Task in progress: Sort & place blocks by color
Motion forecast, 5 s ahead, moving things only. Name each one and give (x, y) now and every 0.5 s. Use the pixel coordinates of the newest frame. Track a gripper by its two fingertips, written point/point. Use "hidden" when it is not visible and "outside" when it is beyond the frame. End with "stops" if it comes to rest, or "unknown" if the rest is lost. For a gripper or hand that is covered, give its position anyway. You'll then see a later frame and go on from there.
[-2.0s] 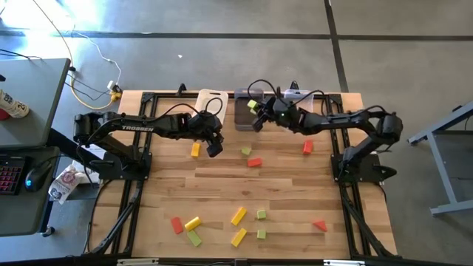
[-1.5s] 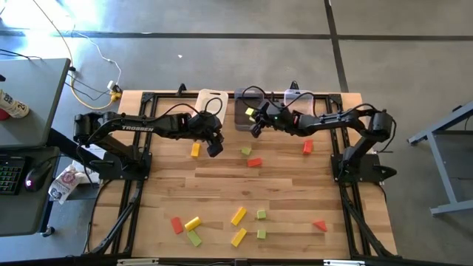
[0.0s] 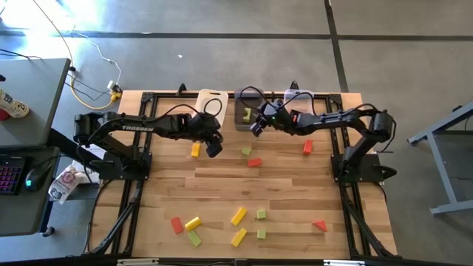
yellow rectangular block: (195, 150) (195, 150) (195, 150) (195, 150) (195, 150) (195, 150) hidden hidden hidden hidden (207, 108)
robot's left gripper: (217, 134)/(221, 140) (212, 141)/(216, 146) (195, 142)/(201, 146) (191, 146)/(197, 148) (194, 147)/(200, 149) (193, 149)/(199, 151) (192, 151)/(198, 153) (193, 150)/(197, 152) (197, 143)/(200, 145) (204, 126)/(207, 129) (202, 112)/(206, 115)
robot's right gripper: (253, 114)/(256, 112) (252, 115)/(254, 112) (253, 119)/(255, 116) (253, 119)/(255, 116) (253, 120)/(255, 116) (252, 122)/(254, 119) (252, 123)/(254, 119) (252, 126)/(254, 122) (252, 139)/(253, 135) (257, 150)/(258, 146) (260, 159)/(261, 155)

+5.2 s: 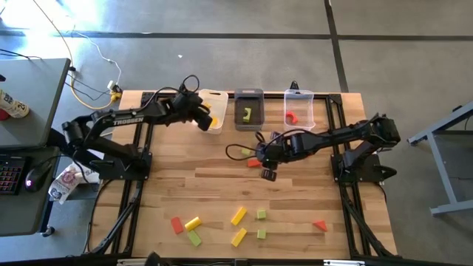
robot's left gripper: (202, 111)/(206, 113) (205, 114)/(208, 116) (204, 114)/(208, 117) (203, 114)/(209, 119) (210, 110)/(215, 115) (206, 124)/(211, 129) (209, 133)/(213, 139) stops
robot's right gripper: (263, 161)/(264, 157) (276, 170)/(277, 165) (288, 186)/(289, 182) (286, 197)/(286, 192) (276, 200)/(276, 195) (268, 203)/(267, 193) (264, 212)/(261, 201) (263, 218)/(260, 207) (265, 220)/(262, 210) (263, 218)/(262, 212) (264, 210)/(263, 206)

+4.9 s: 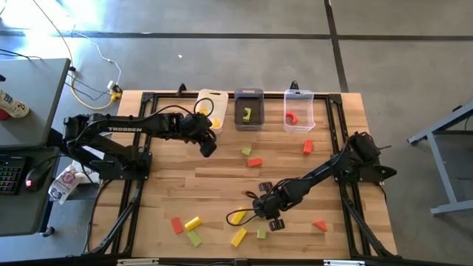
robot's left gripper: (209, 134)/(214, 140) (210, 137)/(214, 143) (211, 141)/(214, 148) (211, 148)/(214, 155) (211, 159)/(214, 165) (204, 170)/(206, 177) (196, 180)/(199, 187) (193, 186)/(197, 192) (185, 189)/(190, 195) (192, 204)/(196, 210) (190, 215)/(194, 221)
robot's right gripper: (263, 213)/(262, 209) (261, 188)/(261, 184) (258, 149)/(258, 145) (254, 122)/(255, 118) (252, 112)/(254, 109) (252, 116)/(254, 113) (252, 118)/(254, 115) (251, 120)/(255, 114) (253, 118)/(256, 113) (253, 121)/(256, 116) (253, 122)/(256, 117)

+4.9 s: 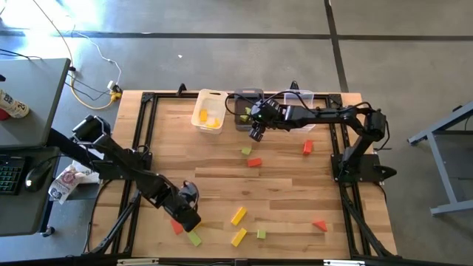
robot's left gripper: (191, 213)/(195, 219) (188, 215)/(193, 221) (187, 209)/(192, 215) (183, 214)/(189, 221) (189, 218)/(195, 226) (193, 216)/(198, 224) (192, 218)/(197, 226) (192, 216)/(196, 222) (196, 211)/(198, 215) (202, 186)/(204, 190) (209, 139)/(212, 143)
robot's right gripper: (253, 122)/(256, 117) (254, 123)/(257, 118) (254, 123)/(257, 118) (254, 123)/(257, 118) (254, 123)/(257, 118) (254, 123)/(257, 118) (254, 123)/(257, 118) (254, 123)/(257, 119) (254, 126)/(257, 121) (259, 126)/(262, 120) (263, 132)/(265, 126)

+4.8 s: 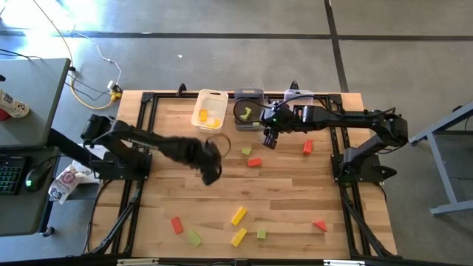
robot's left gripper: (209, 160)/(211, 164) (209, 115)/(212, 118) (212, 108)/(215, 111) (206, 109)/(209, 112) (204, 107)/(209, 112) (207, 109)/(212, 114) (220, 121)/(224, 127) (224, 148)/(227, 156) (225, 159)/(227, 168) stops
robot's right gripper: (262, 129)/(264, 123) (263, 134)/(265, 128) (268, 137)/(269, 131) (276, 150)/(278, 145) (279, 171)/(282, 166) (287, 190)/(290, 184) (301, 202)/(304, 191) (309, 212)/(312, 202) (312, 215)/(319, 207) (319, 221)/(327, 214) (324, 226)/(332, 219)

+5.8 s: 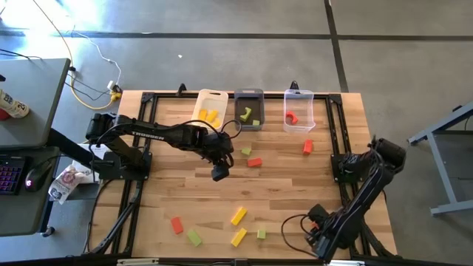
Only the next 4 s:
robot's left gripper: (227, 159)/(229, 167) (227, 159)/(229, 167) (227, 159)/(229, 167) (227, 159)/(229, 167) (227, 159)/(229, 167) (227, 157)/(229, 166) (226, 155)/(227, 164) (218, 149)/(218, 158) (215, 150)/(216, 159)
robot's right gripper: (320, 232)/(329, 226) (320, 230)/(329, 225) (321, 227)/(324, 226) (322, 227)/(323, 226) (321, 226)/(322, 226) (317, 224)/(318, 223) (308, 209)/(309, 209) (302, 167)/(303, 167) (303, 132)/(304, 132)

